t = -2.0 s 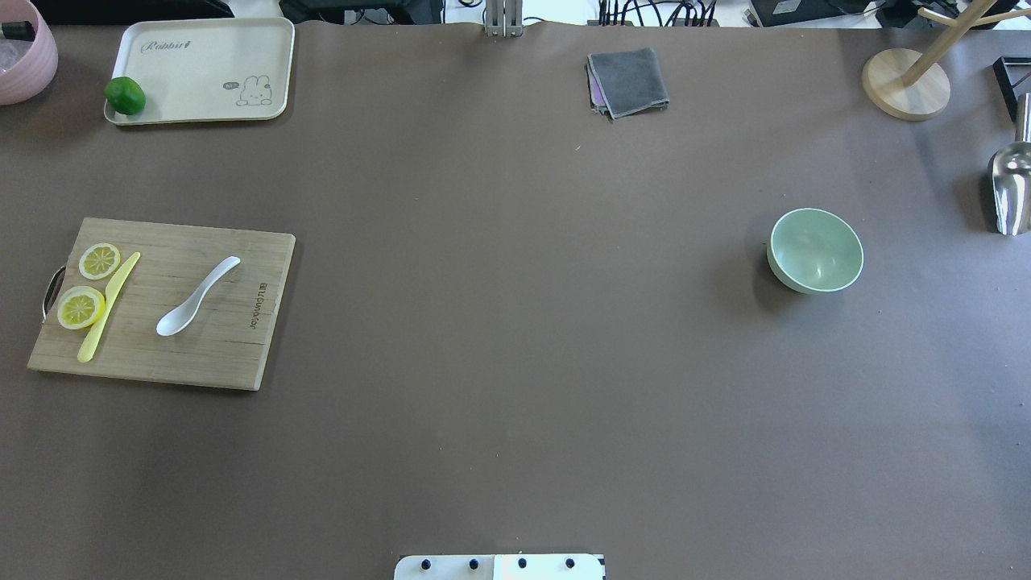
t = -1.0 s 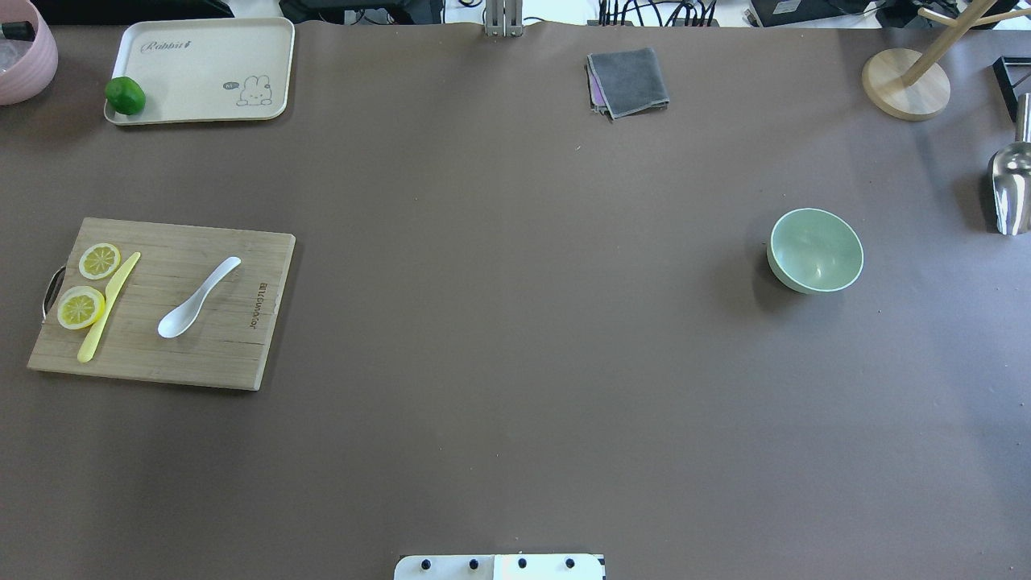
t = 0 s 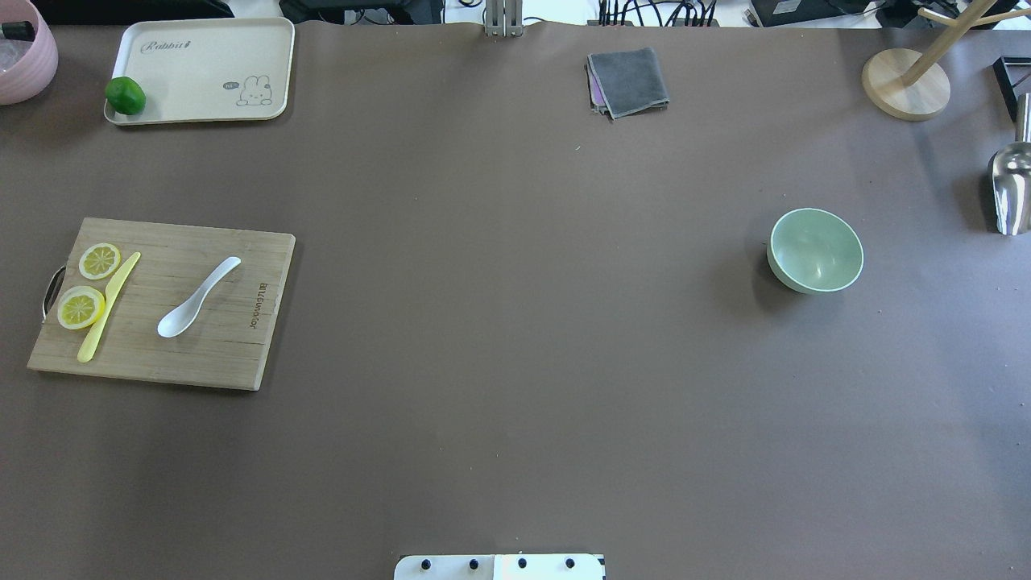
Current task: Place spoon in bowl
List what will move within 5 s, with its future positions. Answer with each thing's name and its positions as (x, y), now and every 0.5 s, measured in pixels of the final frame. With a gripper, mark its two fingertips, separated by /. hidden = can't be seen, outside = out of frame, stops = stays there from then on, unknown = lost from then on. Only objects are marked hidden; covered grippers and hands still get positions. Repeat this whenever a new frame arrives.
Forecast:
pale green bowl: (815, 251) (815, 251) (815, 251) (815, 251) (815, 251) (810, 253) (718, 255) (614, 280) (512, 334) (456, 367) (455, 354)
white ceramic spoon: (197, 298) (197, 298) (197, 298) (197, 298) (197, 298) (197, 298) (197, 298) (196, 297) (195, 295) (240, 282) (317, 265)
robot's left gripper: outside outside outside (52, 220)/(105, 241) (106, 235)/(159, 256) (126, 255)/(177, 278) (173, 277)/(215, 301) (188, 269)/(217, 295) (186, 274)/(208, 295) (224, 281)/(226, 284) (327, 248)/(330, 250)
robot's right gripper: outside outside (990, 258)/outside (898, 277)/(947, 265) (839, 254)/(888, 247) (820, 259)/(855, 254) (765, 251)/(768, 251) (644, 277)/(647, 277) (545, 337)/(548, 337) (493, 376)/(496, 376) (493, 361)/(495, 361)

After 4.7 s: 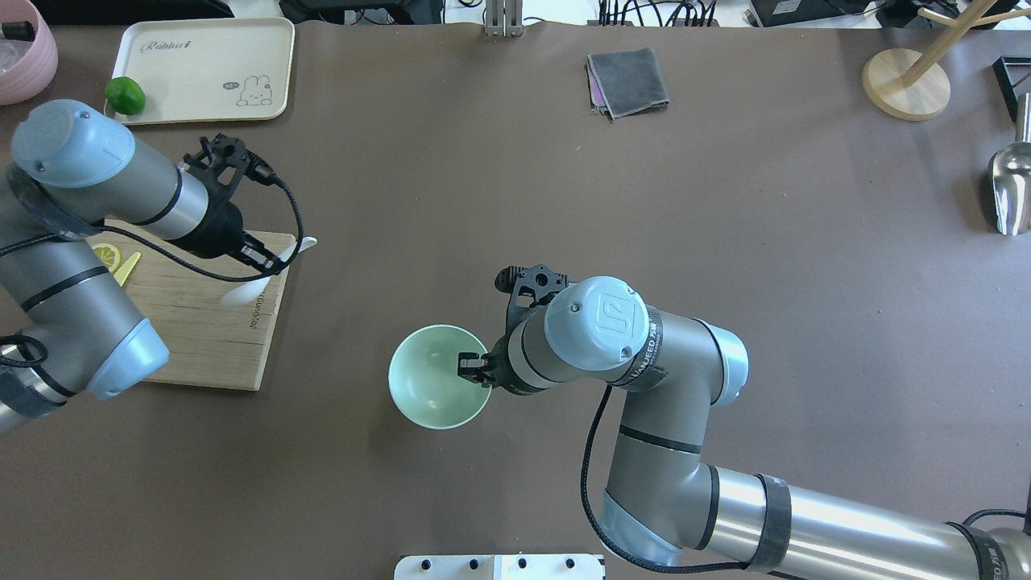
pale green bowl: (440, 377) (466, 336) (473, 327) stops
white ceramic spoon: (267, 274) (355, 258) (419, 278) (479, 303) (488, 311) stops
robot's left gripper: (267, 266)/(270, 268) (362, 243)/(365, 245) (453, 267)/(456, 268) (483, 270)/(488, 271) (409, 224)/(462, 231) (170, 140)/(222, 163) outside outside outside outside outside
robot's right gripper: (484, 380)/(487, 380) (508, 341)/(511, 342) (531, 307)/(565, 313) (638, 279)/(698, 286) (679, 261)/(738, 267) (795, 229)/(853, 229) (935, 220)/(993, 213) outside outside outside outside

